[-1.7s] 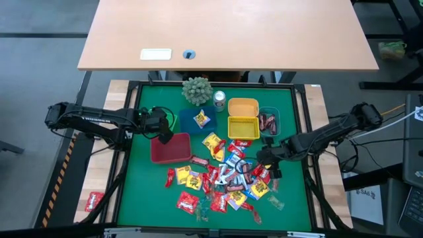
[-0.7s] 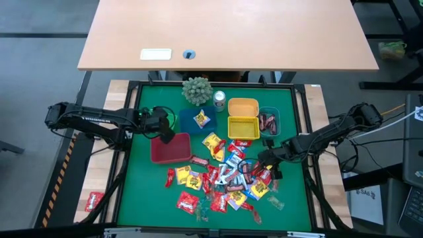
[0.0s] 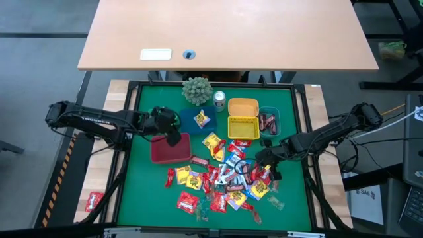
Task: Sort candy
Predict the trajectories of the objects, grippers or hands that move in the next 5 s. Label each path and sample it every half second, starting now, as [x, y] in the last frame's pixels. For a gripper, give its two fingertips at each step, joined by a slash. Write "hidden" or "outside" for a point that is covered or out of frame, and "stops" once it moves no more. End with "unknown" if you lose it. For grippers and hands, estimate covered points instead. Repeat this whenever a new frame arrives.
red candy wrapper: [255, 172] [255, 173] [255, 173] [254, 174] [251, 175] [242, 168] [229, 156] [217, 144] [210, 141] stops
robot's left gripper: [179, 122]/[181, 126] [188, 129]/[190, 133] [194, 138]/[196, 143] [195, 138]/[197, 143] [195, 138]/[197, 142] [199, 140]/[201, 145] [206, 148]/[206, 154] [208, 140]/[209, 149] [208, 138]/[209, 148] [208, 138]/[209, 145] [208, 141]/[208, 143]
robot's right gripper: [259, 165]/[259, 165] [259, 164]/[259, 164] [261, 168]/[260, 166] [261, 172]/[258, 163] [258, 171]/[256, 167] [257, 165]/[256, 162] [235, 149]/[235, 146] [221, 144]/[221, 140] [213, 142]/[214, 139] stops

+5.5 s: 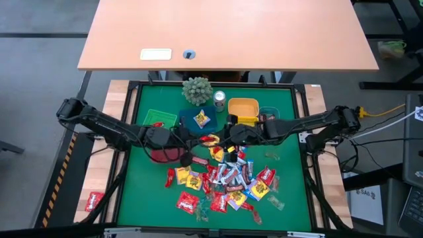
red candy wrapper: [207, 139] [185, 131] [162, 123] hidden hidden hidden hidden hidden hidden hidden [156, 123]
red candy wrapper: hidden hidden hidden hidden [243, 143] [243, 143] [243, 143] [241, 143] [236, 145] [232, 146] [217, 146]
robot's left gripper: [206, 138]/[207, 139] [179, 118]/[179, 119] [158, 120]/[159, 120] [157, 117]/[161, 120] [159, 118]/[163, 122] [159, 118]/[163, 122] [159, 118]/[163, 122] [160, 118]/[164, 122] [163, 119]/[167, 123] [183, 129]/[184, 135] [190, 142]/[189, 148]
robot's right gripper: [216, 143]/[216, 134] [238, 146]/[237, 136] [247, 149]/[247, 140] [251, 152]/[251, 144] [249, 155]/[249, 146] [247, 149]/[247, 140] [247, 149]/[247, 140] [248, 150]/[248, 144] [249, 150]/[249, 148] [247, 151]/[246, 149] [220, 149]/[219, 146]

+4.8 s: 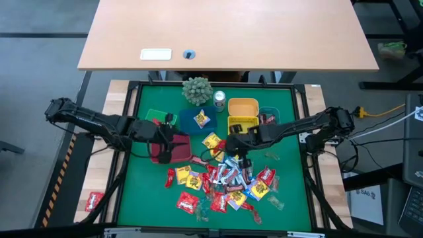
red candy wrapper: [222, 145] [208, 147] [210, 152] [210, 152] [210, 153] [210, 153] [191, 135] [165, 123] [163, 123] [167, 124] [167, 124]
robot's left gripper: [189, 138]/[189, 144] [196, 145]/[195, 151] [207, 149]/[206, 155] [209, 151]/[208, 155] [208, 152]/[208, 154] [208, 153]/[208, 154] [193, 135]/[193, 136] [162, 122]/[163, 123] [158, 117]/[161, 120] [157, 147]/[161, 150] [159, 164]/[163, 166]
robot's right gripper: [230, 150]/[229, 147] [213, 153]/[213, 150] [214, 158]/[213, 155] [214, 158]/[214, 155] [215, 157]/[214, 154] [216, 159]/[213, 151] [226, 152]/[224, 142] [229, 152]/[226, 143] stops

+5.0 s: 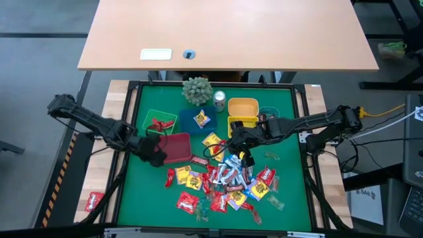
red candy wrapper: [170, 177] [170, 177] [170, 177] hidden hidden [182, 176] [185, 143] [169, 117] [169, 122] [169, 124] [168, 125]
robot's left gripper: [159, 164]/[163, 166] [164, 183]/[168, 186] [166, 180]/[171, 183] [166, 181]/[171, 183] [169, 184]/[170, 184] [180, 187]/[181, 188] [188, 154]/[188, 155] [167, 122]/[167, 123] [164, 118]/[168, 122] stops
robot's right gripper: [231, 153]/[228, 143] [231, 153]/[229, 143] [232, 153]/[230, 143] [233, 153]/[231, 143] [235, 153]/[233, 143] [235, 153]/[233, 143] [231, 153]/[229, 143] [230, 153]/[228, 143] [218, 164]/[217, 155] [214, 162]/[214, 154] [213, 159]/[213, 151]

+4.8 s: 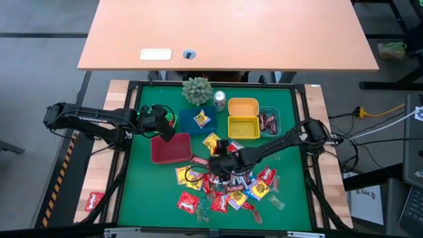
yellow candy packet: [217, 153] [217, 152] [216, 152] [215, 150] [212, 143] [206, 130] [201, 121] stops
robot's left gripper: [166, 118]/[170, 122] [166, 118]/[170, 122] [166, 118]/[171, 122] [167, 118]/[171, 122] [167, 118]/[171, 122] [169, 120]/[173, 124] [180, 132]/[183, 137] [187, 164]/[187, 170] [196, 186]/[195, 193] [194, 188]/[192, 195] [193, 184]/[191, 190]
robot's right gripper: [214, 161]/[214, 152] [213, 157]/[213, 151] [213, 155]/[213, 155] [214, 155]/[214, 155] [213, 156]/[213, 156] [208, 129]/[208, 129] [206, 122]/[206, 121] [210, 126]/[209, 119] [229, 127]/[228, 119] [241, 133]/[240, 125] [242, 134]/[240, 127]

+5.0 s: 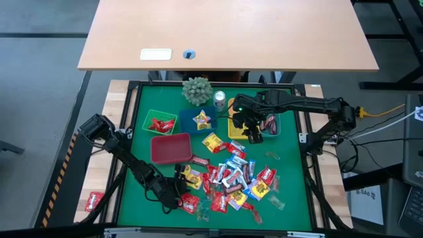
yellow candy packet: [194, 179] [195, 178] [195, 176] [196, 174] [198, 175] [203, 179] [205, 161] [206, 136] [206, 117] [204, 118] [204, 121]
robot's left gripper: [193, 184]/[191, 190] [192, 182]/[191, 188] [191, 178]/[190, 184] [191, 176]/[190, 180] [191, 179]/[191, 179] [198, 184]/[198, 184] [210, 173]/[210, 173] [217, 138]/[217, 138] [201, 120]/[201, 120] stops
robot's right gripper: [242, 134]/[240, 127] [242, 134]/[240, 127] [242, 134]/[240, 127] [242, 134]/[240, 127] [248, 138]/[245, 130] [261, 156]/[258, 148] [270, 165]/[267, 157] [266, 173]/[264, 165] [258, 174]/[257, 166] [253, 168]/[256, 162] [248, 165]/[252, 159]

